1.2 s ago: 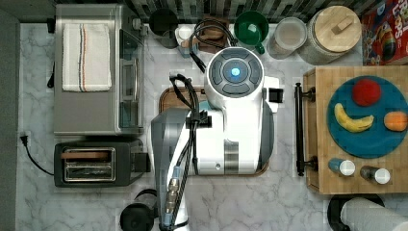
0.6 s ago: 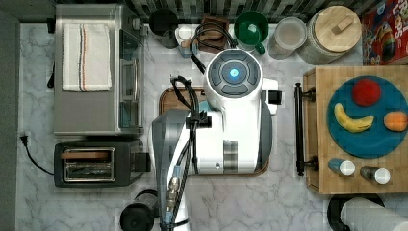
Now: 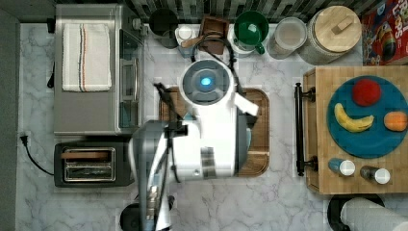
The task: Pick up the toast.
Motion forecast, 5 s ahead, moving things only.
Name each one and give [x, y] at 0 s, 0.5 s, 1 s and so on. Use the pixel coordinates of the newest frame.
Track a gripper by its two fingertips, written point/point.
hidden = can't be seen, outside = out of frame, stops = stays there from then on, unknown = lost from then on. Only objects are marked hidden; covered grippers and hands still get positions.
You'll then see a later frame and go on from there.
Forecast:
gripper: [214, 121]/[212, 115] [174, 122]/[171, 114] [139, 162]/[136, 135] [105, 169]/[103, 136] [95, 165]/[97, 132] [85, 158]/[89, 126] [78, 169]/[81, 137] [94, 172]/[96, 156] [95, 164]/[96, 154] stops

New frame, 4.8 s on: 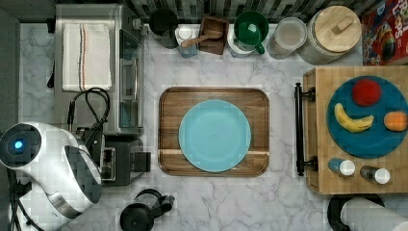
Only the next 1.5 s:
gripper: [92, 161]/[93, 150] [103, 154]/[103, 143] [152, 137]/[151, 125] [212, 147]/[211, 136]

